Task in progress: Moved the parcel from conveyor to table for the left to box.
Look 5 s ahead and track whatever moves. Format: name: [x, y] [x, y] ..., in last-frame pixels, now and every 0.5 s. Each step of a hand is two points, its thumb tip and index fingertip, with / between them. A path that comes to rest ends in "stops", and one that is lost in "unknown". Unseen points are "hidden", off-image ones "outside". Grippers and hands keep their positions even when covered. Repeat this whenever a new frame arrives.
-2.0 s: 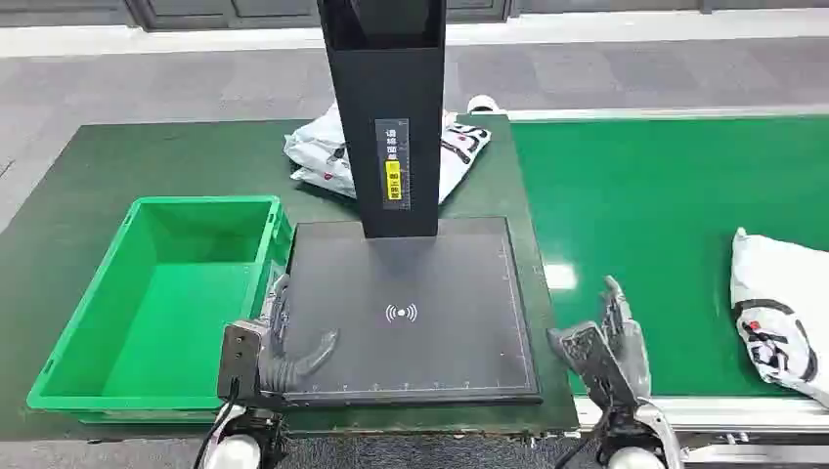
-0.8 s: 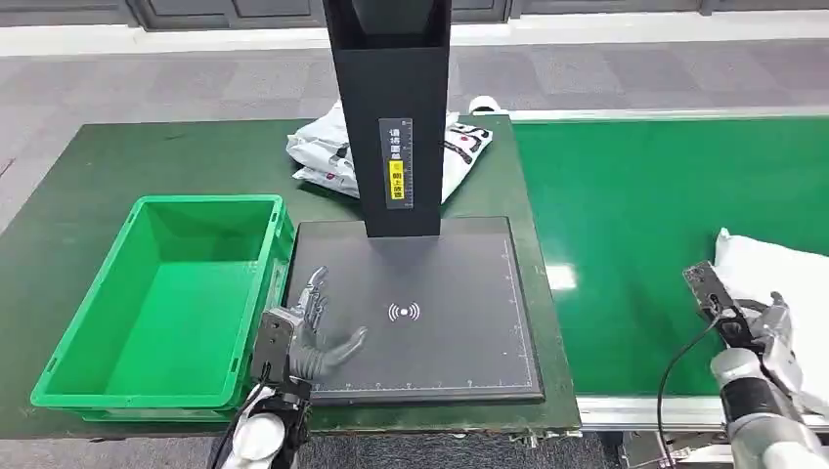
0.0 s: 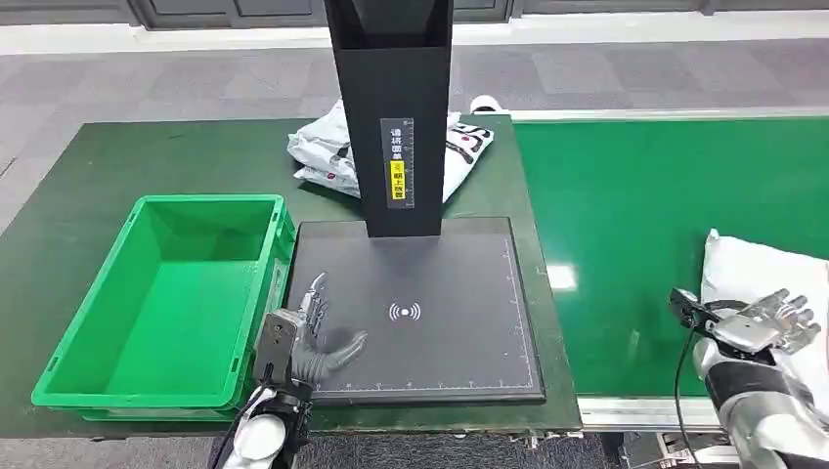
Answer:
white parcel with black and red print: [786, 323] [777, 325] [769, 326] [759, 324] [720, 315] [567, 218] [496, 257] [484, 260] [422, 271] [407, 275] [405, 277]
right robot hand: [764, 324]/[803, 299] [742, 331]/[789, 332] [725, 333]/[780, 352] [719, 323]/[768, 347] [674, 269]/[706, 259] [591, 194]/[602, 158] [481, 216]/[491, 184] [460, 223]/[471, 192] [391, 227]/[407, 190] [377, 233]/[393, 194] [384, 247]/[402, 205]

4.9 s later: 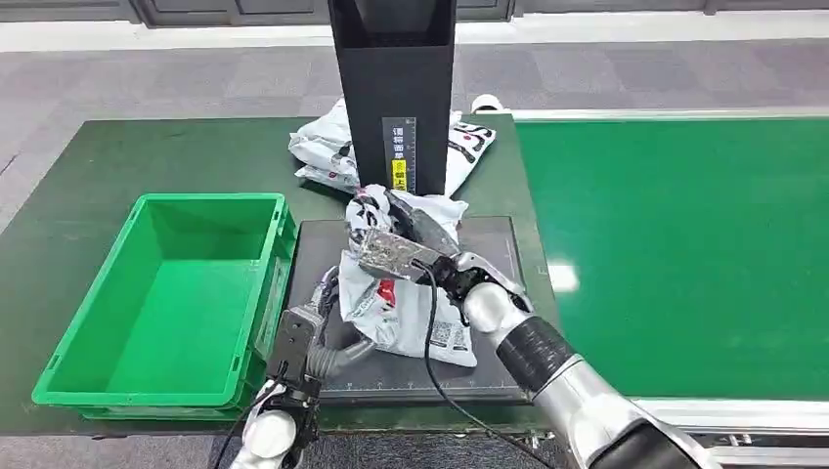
white parcel with black and red print: [405, 277] [401, 278] [397, 278] [396, 279] [396, 279] [396, 279] [396, 279] [410, 279] [421, 280] stops
white parcel with brown stain: hidden hidden hidden hidden [825, 263] [824, 268] [824, 277] [825, 285] [826, 295] [827, 304] [827, 311]
left robot hand: [372, 342]/[335, 268] [362, 341]/[322, 272] [353, 341]/[308, 276] [352, 342]/[306, 278] [353, 343]/[307, 278] [354, 343]/[307, 279] [354, 343]/[307, 279] [392, 369]/[364, 292] [418, 382]/[399, 296] [424, 383]/[405, 295] [427, 384]/[409, 295]
right robot hand: [377, 238]/[392, 198] [412, 283]/[438, 232] [446, 328]/[483, 265] [502, 352]/[547, 279] [562, 371]/[616, 287] [578, 374]/[635, 290] [579, 374]/[636, 290] [579, 366]/[634, 282] [573, 345]/[633, 277] [566, 337]/[633, 278] [562, 341]/[633, 281]

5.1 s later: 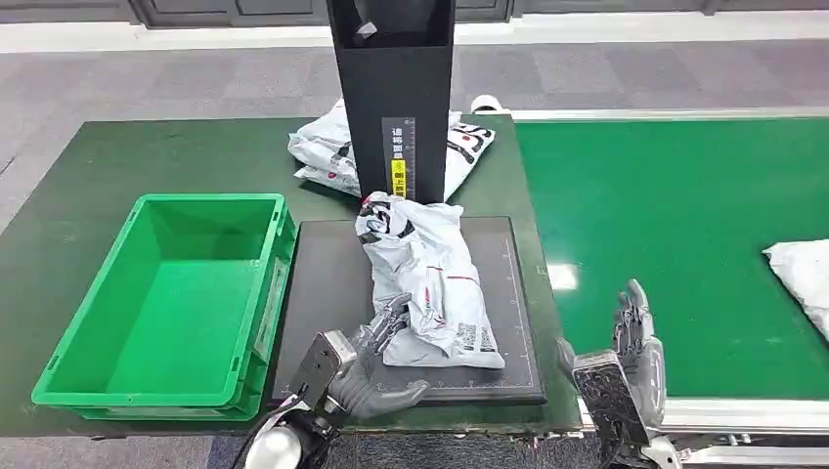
white parcel with black and red print: [426, 282] [424, 285] [424, 285] [424, 286] [424, 286] [394, 274] [377, 269] [332, 257] [267, 235] [190, 223] [110, 214]
white parcel with brown stain: [827, 312] [827, 317] [825, 320] [819, 320] [812, 320] [798, 322] [788, 324] [781, 324] [775, 322] [768, 321] [760, 321]
left robot hand: [427, 385]/[409, 295] [385, 343]/[359, 255] [425, 337]/[414, 246] [447, 343]/[450, 270] [471, 352]/[490, 301] [434, 327]/[447, 288] [411, 316]/[422, 280] [354, 296]/[348, 249] [267, 264]/[236, 201] [185, 238]/[131, 181] [104, 214]/[29, 168]
right robot hand: [561, 342]/[633, 281] [571, 339]/[646, 284] [566, 324]/[641, 269] [559, 316]/[630, 261] [552, 310]/[619, 253] [540, 295]/[605, 236] [536, 290]/[600, 231] [547, 306]/[613, 248] [564, 332]/[634, 278] [574, 345]/[647, 293] [583, 356]/[657, 304]

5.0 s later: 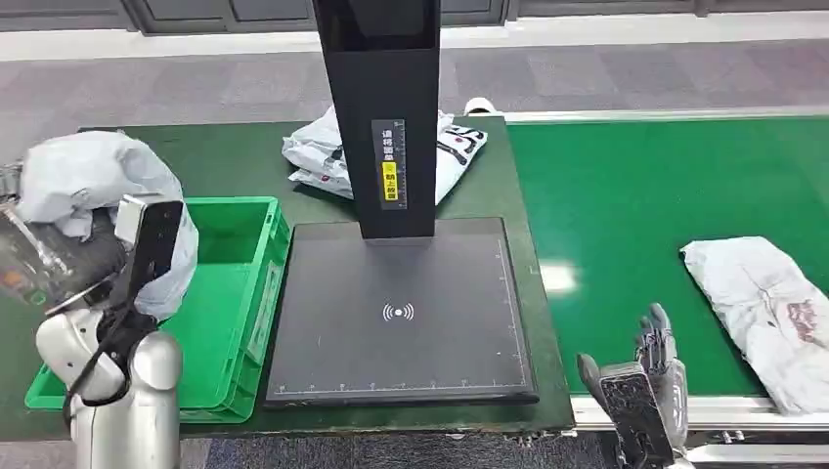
white parcel with black and red print: [110, 214] [141, 245] [172, 277] [201, 297] stops
white parcel with brown stain: [760, 321] [755, 321] [749, 321] [744, 321] [738, 321] [733, 321] [732, 321] [721, 323] [711, 322] [695, 316] [683, 298]
left robot hand: [104, 214]/[29, 168] [147, 231]/[86, 193] [191, 249]/[143, 217] [224, 241]/[194, 222] [188, 241]/[185, 214] [166, 246]/[171, 205] [164, 245]/[170, 203] [316, 262]/[252, 179] [366, 280]/[302, 193] [379, 284]/[320, 197] [381, 292]/[322, 206]
right robot hand: [583, 356]/[657, 304] [581, 347]/[655, 295] [580, 338]/[653, 286] [582, 334]/[653, 282] [582, 337]/[653, 285] [579, 339]/[649, 288] [579, 339]/[649, 289] [708, 295]/[778, 258] [737, 321]/[791, 307] [710, 341]/[752, 334] [691, 312]/[727, 308]

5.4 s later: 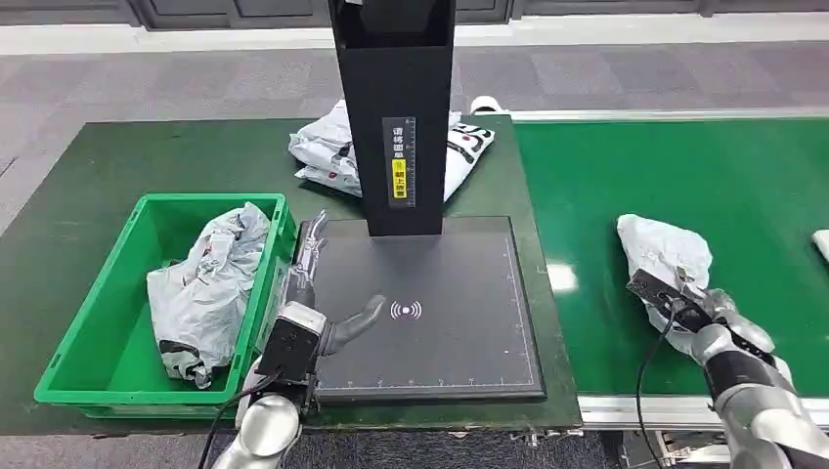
white parcel with brown stain: [674, 284] [610, 226] [528, 198] [451, 232] [422, 282] [419, 304] [422, 309] [425, 312] [423, 314] [416, 317] [347, 297]
white parcel with red stain: [826, 249] [826, 256] [826, 264] [826, 274] [826, 284] [827, 294] [827, 300] [826, 306] [822, 308] [816, 310] [808, 311]
left robot hand: [382, 298]/[324, 212] [376, 304]/[315, 220] [373, 310]/[310, 224] [372, 304]/[307, 222] [372, 303]/[307, 222] [374, 305]/[308, 224] [408, 329]/[380, 254] [451, 359]/[469, 290] [457, 372]/[477, 327] [460, 379]/[480, 347] [397, 347]/[405, 315]
right robot hand: [676, 289]/[707, 288] [614, 273]/[648, 256] [541, 280]/[573, 251] [477, 299]/[500, 251] [452, 321]/[489, 252] [447, 335]/[485, 262] [490, 320]/[543, 241] [544, 299]/[615, 211] [567, 309]/[641, 227] [580, 317]/[655, 237] [583, 325]/[657, 245]

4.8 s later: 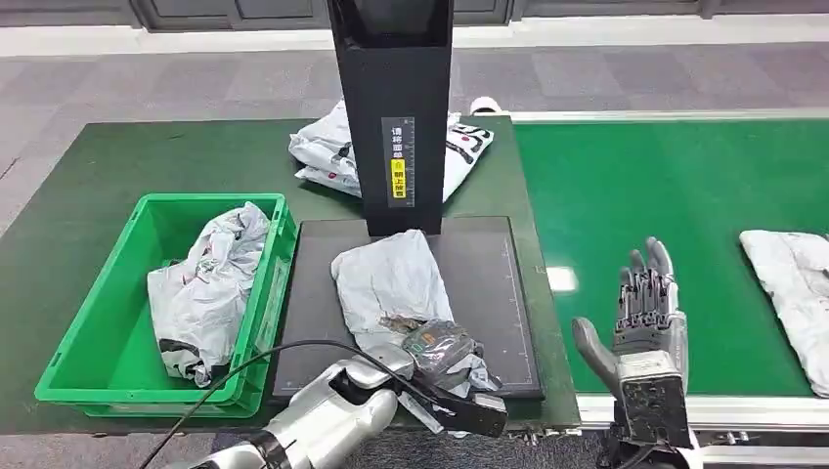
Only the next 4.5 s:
white parcel with black and red print: [205, 294] [205, 294] [205, 294] [205, 294] [204, 294] [199, 296] [190, 299] [154, 299] [154, 294] [163, 290]
white parcel with brown stain: [407, 321] [258, 261] [110, 201] [78, 204] [129, 229] [140, 262] [110, 289] [76, 306] [78, 293] [89, 279]
white parcel with red stain: [811, 311] [804, 312] [798, 312] [789, 312] [779, 310] [771, 308] [764, 308] [757, 307] [754, 309] [750, 312]
green plastic bin: [175, 302] [175, 302] [175, 302] [175, 302] [172, 302] [170, 302] [170, 302] [130, 307] [126, 304] [135, 302]
left robot hand: [457, 377]/[478, 346] [306, 302]/[296, 268] [155, 226]/[114, 189] [78, 185]/[48, 150] [176, 194]/[165, 162] [235, 229]/[225, 202] [224, 262]/[211, 240] [179, 267]/[160, 242] [189, 246]/[186, 210] [202, 210]/[207, 164]
right robot hand: [579, 321]/[653, 238] [589, 330]/[664, 254] [599, 339]/[675, 269] [598, 342]/[676, 275] [595, 337]/[670, 272] [587, 330]/[658, 263] [578, 323]/[646, 254] [578, 320]/[645, 254] [585, 320]/[652, 259] [592, 321]/[662, 262]

